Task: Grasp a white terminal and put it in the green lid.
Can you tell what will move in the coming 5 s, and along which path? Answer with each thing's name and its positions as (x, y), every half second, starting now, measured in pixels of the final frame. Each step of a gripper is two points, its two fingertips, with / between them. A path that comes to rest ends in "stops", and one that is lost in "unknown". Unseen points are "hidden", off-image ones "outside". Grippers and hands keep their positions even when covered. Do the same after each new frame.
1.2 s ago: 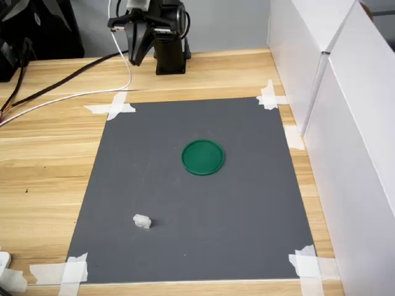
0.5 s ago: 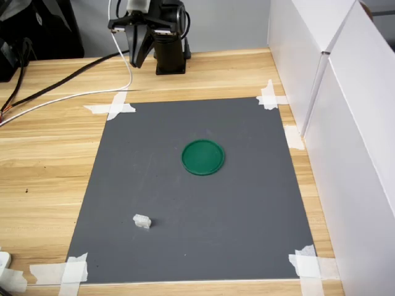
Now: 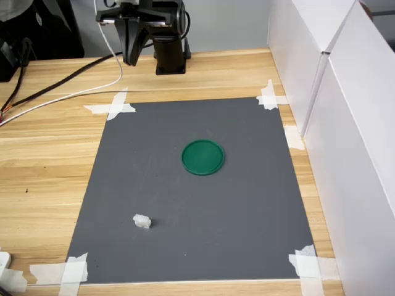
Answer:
gripper: (129, 69)/(129, 69) (107, 94)/(107, 94) (96, 141)/(96, 141) (128, 170)/(128, 170) (143, 174)/(104, 194) (151, 186)/(104, 214) (160, 197)/(122, 225) (159, 205)/(125, 230) (155, 210)/(130, 229) (151, 217)/(147, 221) (177, 160)/(172, 164)

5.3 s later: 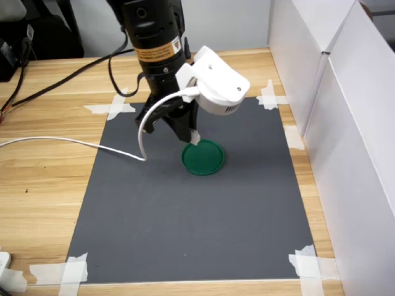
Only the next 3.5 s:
white terminal: (193, 137) (198, 138) (200, 146) (200, 149) stops
gripper: (188, 132)/(184, 136) (194, 133)/(191, 136) (196, 144)/(194, 147) (201, 141)/(192, 156) (214, 114)/(196, 125) outside (117, 17)/(117, 17) (140, 61)/(140, 61)

